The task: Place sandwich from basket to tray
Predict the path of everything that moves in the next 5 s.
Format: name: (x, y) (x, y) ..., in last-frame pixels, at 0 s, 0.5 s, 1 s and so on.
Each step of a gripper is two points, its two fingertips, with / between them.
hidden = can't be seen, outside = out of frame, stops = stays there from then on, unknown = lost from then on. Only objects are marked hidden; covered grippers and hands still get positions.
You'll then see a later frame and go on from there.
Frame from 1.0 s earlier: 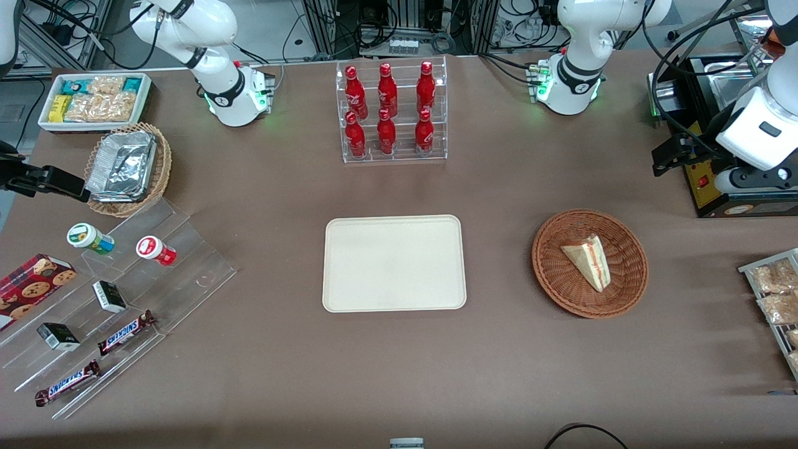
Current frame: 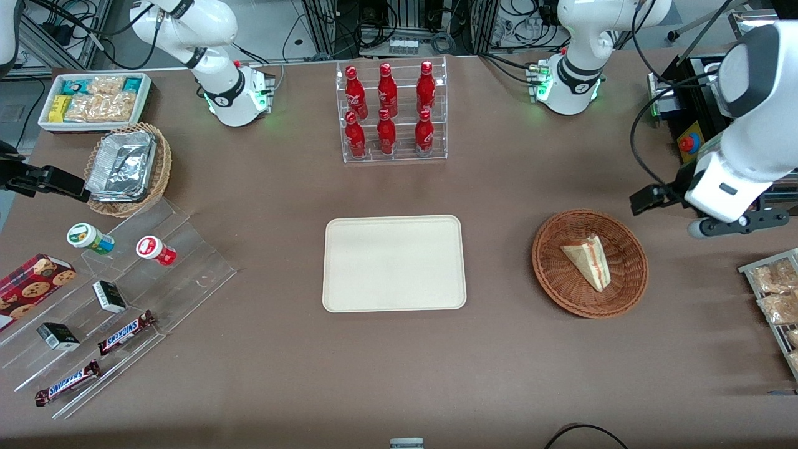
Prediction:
wrapped triangular sandwich: (589, 262) (589, 262) (589, 262) (589, 262) (589, 262) (589, 262) (589, 261) (580, 250) (537, 242) (481, 241) (435, 246)
gripper: (635, 210)/(681, 203) (619, 227)/(657, 212) (605, 239)/(636, 220) (593, 245)/(622, 227) (581, 259)/(607, 240) (578, 259)/(596, 246) (583, 254)/(590, 249) (580, 235)/(585, 232) (531, 219)/(536, 218) (470, 217)/(476, 216) (433, 227)/(439, 227)

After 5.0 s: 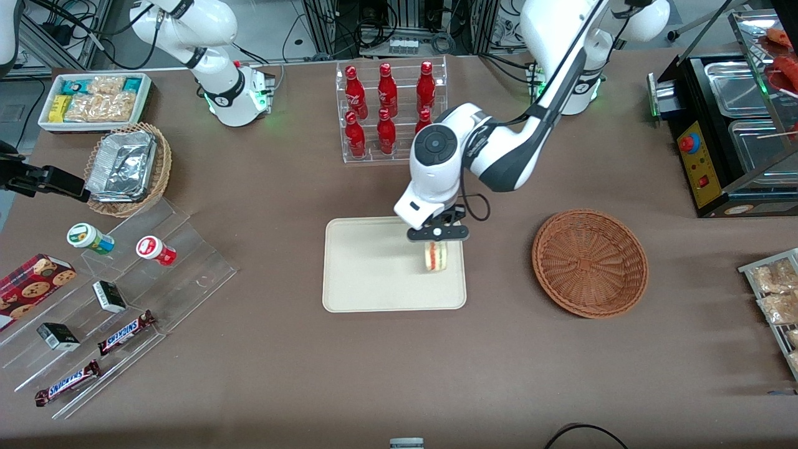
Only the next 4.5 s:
wrapped triangular sandwich: (435, 246) (412, 253) stops
gripper: (433, 227)/(439, 227) (412, 238)/(417, 238) (409, 241)/(415, 242) (400, 240)/(424, 241) (396, 241)/(430, 242) (415, 253)/(450, 251) (450, 267)/(487, 262) (487, 274)/(526, 267) (571, 259)/(614, 254) (623, 211)/(669, 207)

